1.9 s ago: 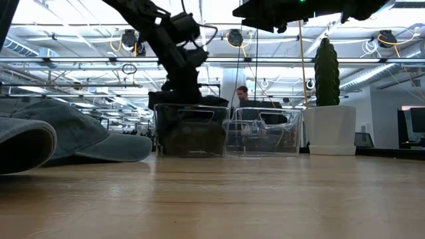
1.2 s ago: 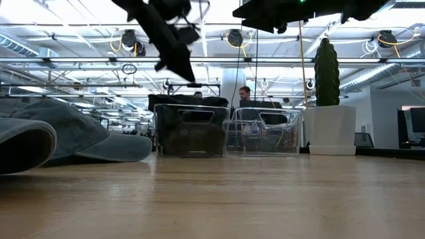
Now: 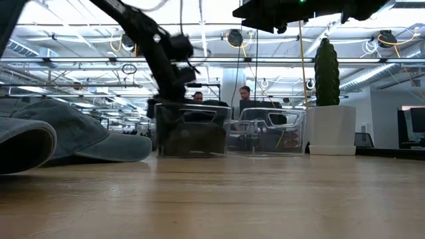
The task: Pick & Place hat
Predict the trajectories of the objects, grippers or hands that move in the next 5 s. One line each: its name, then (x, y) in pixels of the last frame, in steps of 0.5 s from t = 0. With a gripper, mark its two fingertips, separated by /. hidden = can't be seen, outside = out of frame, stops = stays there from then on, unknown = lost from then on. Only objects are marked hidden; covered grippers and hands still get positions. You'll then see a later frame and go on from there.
gray baseball cap: (77, 133) (77, 133) (77, 133) (77, 133) (77, 133) (77, 133) (78, 135) (89, 131) (97, 129) stops
robot's left gripper: (187, 118)/(187, 118) (177, 72)/(177, 72) (175, 21)/(175, 21) (129, 21)/(129, 18) (37, 71)/(47, 50) (6, 83)/(36, 76) (25, 107)/(51, 102) (70, 119)/(84, 109) (150, 41)/(149, 30) (142, 25)/(140, 19) (75, 78)/(52, 87)
robot's right gripper: (233, 15)/(242, 24) (233, 16)/(241, 25) (260, 7)/(261, 19) (284, 2)/(281, 17) (283, 19)/(284, 29) (281, 23)/(281, 32) (279, 21)/(280, 29) (279, 22)/(280, 30) (279, 22)/(280, 30) (278, 28)/(280, 35) (278, 29)/(281, 40)

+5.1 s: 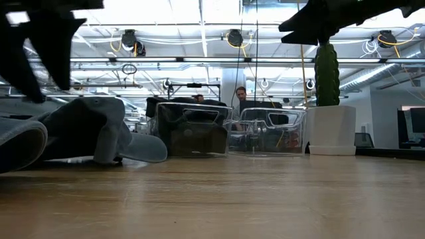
gray baseball cap: (98, 131) (98, 131) (98, 131) (98, 131) (97, 130) (90, 126) (87, 123) (101, 108) (140, 70) (179, 31) (203, 7)
robot's left gripper: (66, 87)/(42, 99) (70, 102)/(53, 115) (65, 105)/(43, 120) (88, 92)/(73, 108) (80, 107)/(62, 139) (92, 95)/(82, 121) (90, 101)/(82, 118) (94, 101)/(94, 101) outside outside outside
robot's right gripper: (279, 30)/(282, 41) (279, 30)/(282, 41) (279, 30)/(282, 42) (280, 32)/(283, 44) (280, 34)/(283, 45) (280, 34)/(283, 45) (281, 36)/(284, 47) (280, 39)/(283, 50) (279, 39)/(282, 49) (268, 37)/(262, 37) (236, 24)/(239, 13)

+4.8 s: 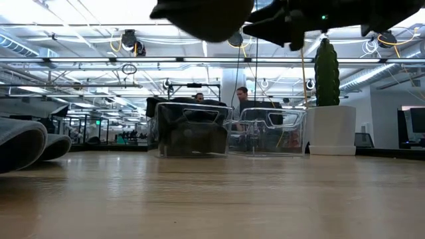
gray baseball cap: (203, 8) (204, 4) (206, 1) (210, 0) (216, 0) (222, 0) (232, 1) (249, 0) (252, 0) (255, 0) (260, 14)
robot's right gripper: (243, 31)/(245, 21) (234, 0)/outside outside outside outside outside outside outside outside outside (282, 5)/(282, 5)

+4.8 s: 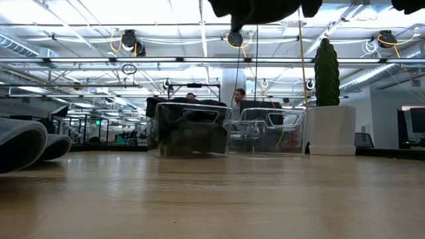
gray baseball cap: (260, 0) (260, 35) (260, 74) (265, 99) (268, 116) (270, 114) (272, 106) (271, 107) (272, 113) (274, 118) (274, 120)
robot's right gripper: outside (279, 25)/(279, 25) (278, 63)/(278, 63) (281, 90)/(281, 90) (278, 106)/(278, 106) (280, 108)/(280, 108) (285, 94)/(285, 94) (289, 82)/(289, 82) (286, 97)/(286, 97) (284, 101)/(283, 95) (282, 96)/(285, 86)

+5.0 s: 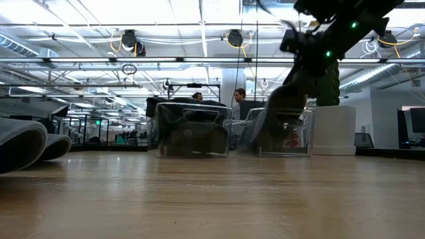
gray baseball cap: (274, 120) (271, 132) (271, 132) (270, 133) (269, 135) (268, 136) stops
robot's right gripper: (282, 96)/(285, 86) (284, 60)/(288, 59) (290, 79)/(290, 79) (293, 118)/(293, 118) (278, 117)/(278, 117) (276, 133)/(276, 133) (276, 100)/(276, 100) (277, 134)/(277, 134) (270, 102)/(270, 102) (259, 61)/(259, 62) (271, 35)/(269, 40)

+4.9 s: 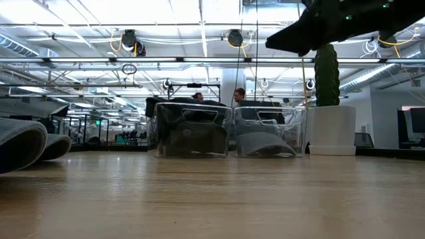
light gray baseball cap: (11, 145) (11, 145) (11, 145) (10, 145) (8, 145) (13, 144) (39, 143) (50, 143) stops
gray baseball cap: (35, 142) (35, 142) (35, 142) (33, 142) (25, 141) (30, 140) (69, 136) (101, 134) (129, 134) (156, 134) (161, 134)
robot's left gripper: outside outside outside (25, 68)/(33, 23) outside outside outside/(11, 114) (143, 91)/(153, 55) (192, 12)/outside (182, 35)/outside (151, 70)/(138, 5)
robot's right gripper: (267, 41)/(266, 45) (278, 23)/(275, 30) (279, 28)/(275, 34) (279, 28)/(275, 34) (278, 29)/(275, 35) (279, 30)/(275, 36) (278, 30)/(275, 35) (278, 29)/(275, 35) (279, 26)/(276, 32) stops

